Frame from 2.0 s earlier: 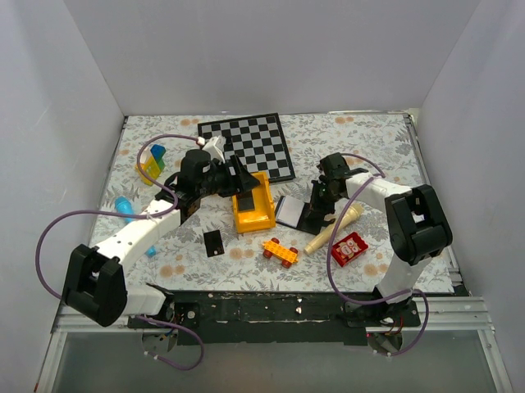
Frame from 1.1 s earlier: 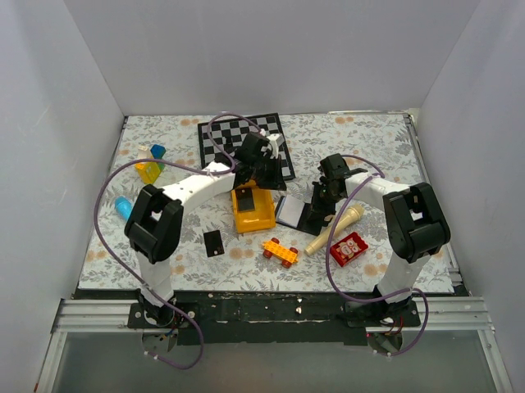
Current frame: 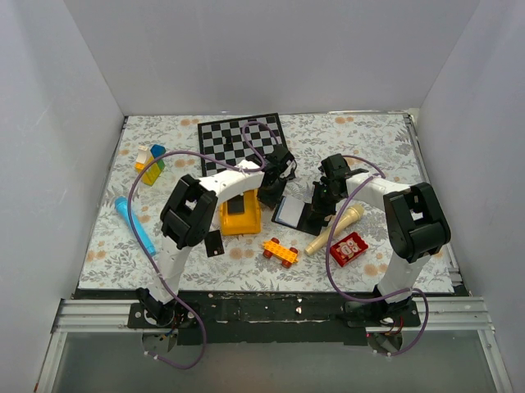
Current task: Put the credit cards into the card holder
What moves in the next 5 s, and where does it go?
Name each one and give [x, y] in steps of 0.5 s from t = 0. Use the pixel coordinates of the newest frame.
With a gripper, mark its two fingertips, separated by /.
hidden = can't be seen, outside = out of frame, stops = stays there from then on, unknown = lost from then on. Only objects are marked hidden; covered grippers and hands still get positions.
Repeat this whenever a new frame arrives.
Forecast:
robot's left gripper: [272, 207]/[273, 208] [274, 202]/[275, 202] [279, 206]/[279, 206] [276, 210]/[277, 210] [276, 212]/[277, 213] [281, 213]/[282, 213] [286, 213]/[287, 213] stops
robot's right gripper: [307, 219]/[307, 219] [307, 219]/[307, 219] [307, 219]/[307, 219] [307, 219]/[307, 219] [307, 219]/[307, 219] [307, 219]/[307, 219] [307, 219]/[307, 219] [311, 218]/[311, 218] [314, 211]/[318, 212] [314, 217]/[314, 217] [313, 219]/[313, 219]

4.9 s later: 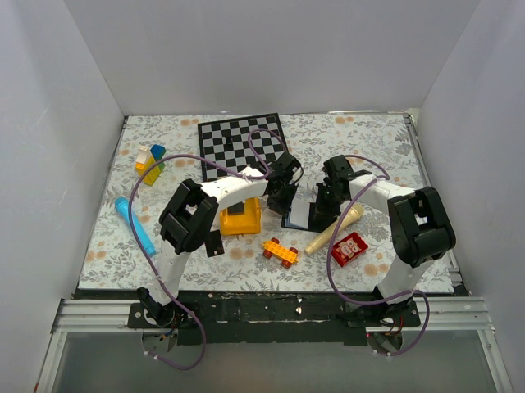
robot's left gripper: [287, 216]/[287, 216] [293, 215]/[294, 216] [300, 215]/[301, 215] [301, 217]/[302, 217] [304, 219]/[304, 219] [312, 211]/[312, 211] [317, 217]/[317, 217] [317, 218]/[317, 218] [315, 202]/[315, 202] [302, 219]/[303, 219] [300, 219]/[301, 220]
robot's right gripper: [313, 219]/[313, 219] [312, 219]/[312, 219] [308, 218]/[308, 218] [310, 218]/[310, 218] [313, 212]/[315, 212] [321, 213]/[323, 213] [330, 207]/[332, 208] [328, 205]/[330, 206] [321, 210]/[323, 211] [321, 215]/[323, 216] [324, 215]/[324, 215]

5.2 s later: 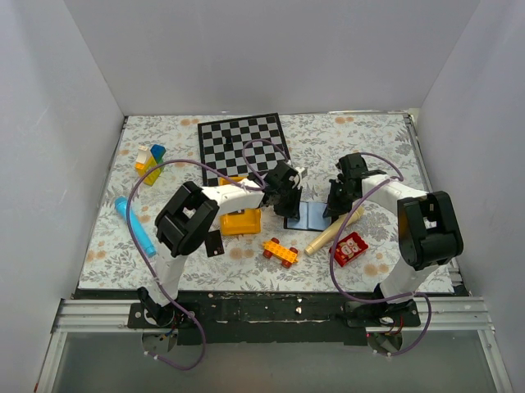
robot's left gripper: [297, 218]/[298, 218] [288, 218]/[289, 219] [288, 218]/[289, 219] [288, 218]/[289, 219] [288, 218]/[289, 218] [284, 213]/[285, 213] [257, 173]/[264, 173] [204, 196]/[215, 191] [210, 198]/[219, 194] [219, 205]/[224, 202] [229, 206]/[231, 205]
robot's right gripper: [324, 215]/[324, 215] [323, 212]/[323, 212] [309, 205]/[309, 205] [315, 212]/[315, 212] [324, 214]/[324, 214] [323, 198]/[324, 198] [314, 201]/[323, 201] [269, 204]/[277, 203] [234, 187]/[241, 186] [236, 193]/[244, 192] [241, 197]/[249, 196]

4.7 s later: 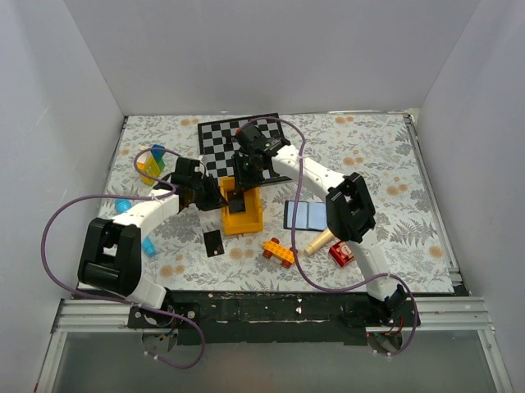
yellow plastic bin: [241, 205] [245, 207] [247, 208] [249, 209] stops
robot's left gripper: [225, 205]/[227, 204] [230, 206]/[232, 205] [232, 208]/[234, 207] [234, 209]/[236, 208] stops
robot's right gripper: [236, 191]/[244, 191] [243, 198]/[251, 197] [242, 203]/[250, 202] [244, 202]/[254, 200] [243, 203]/[253, 201] [243, 206]/[253, 205] [244, 207]/[253, 206] [243, 207]/[251, 206] [243, 208]/[251, 206] [243, 205]/[252, 204] [245, 203]/[254, 201]

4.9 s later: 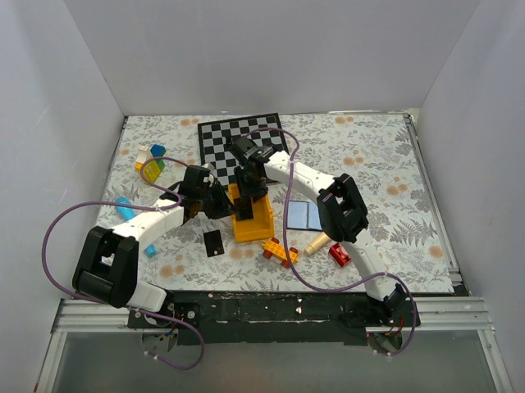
robot's right gripper: [245, 203]/[254, 201] [244, 206]/[254, 204] [243, 209]/[253, 207] [242, 210]/[252, 208] [241, 209]/[251, 208] [239, 207]/[248, 206] [247, 200]/[257, 198] [246, 205]/[256, 203] [241, 209]/[250, 207] [240, 213]/[250, 211] [239, 213]/[249, 211]

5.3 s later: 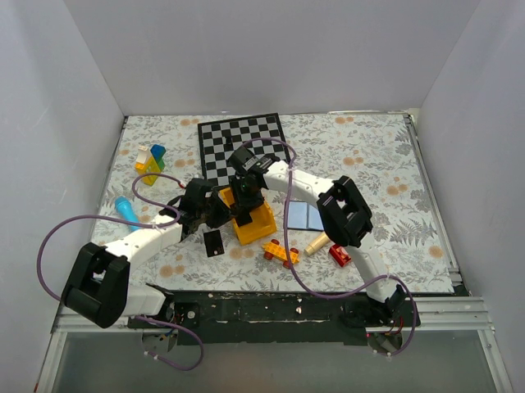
robot's right gripper: [239, 212]/[248, 210] [239, 210]/[249, 208] [241, 211]/[252, 208] [239, 213]/[249, 211] [238, 212]/[249, 210] [238, 211]/[248, 209] [239, 210]/[247, 208] [239, 207]/[244, 207] [237, 206]/[241, 206] [234, 213]/[237, 213] [242, 213]/[242, 213]

